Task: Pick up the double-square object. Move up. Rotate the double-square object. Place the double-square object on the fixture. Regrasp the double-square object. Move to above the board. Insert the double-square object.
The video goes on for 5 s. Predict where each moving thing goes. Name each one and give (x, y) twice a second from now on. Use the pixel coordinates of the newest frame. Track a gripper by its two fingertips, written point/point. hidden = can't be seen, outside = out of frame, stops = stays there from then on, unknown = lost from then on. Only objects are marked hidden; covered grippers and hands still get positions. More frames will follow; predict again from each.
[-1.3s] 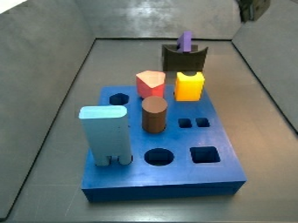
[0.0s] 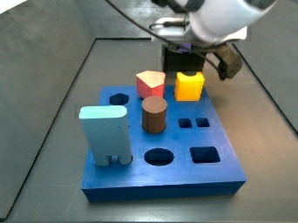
purple double-square peg: (184, 42) (185, 41) (189, 32) (199, 8) hidden hidden hidden hidden hidden hidden hidden
gripper: (196, 46)/(169, 46) (196, 50)/(170, 50) (196, 35)/(183, 35) (207, 9)/(193, 8) outside outside outside outside outside outside outside

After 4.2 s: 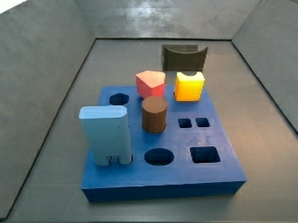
purple double-square peg: hidden hidden hidden (163, 1) (178, 3) (182, 9) (190, 27) (196, 50) (199, 78) (198, 95) (194, 97)
gripper: outside outside outside outside outside outside (194, 29)/(180, 19) (191, 51)/(186, 39) (199, 83)/(196, 70) (197, 100)/(192, 86) (196, 102)/(190, 88)

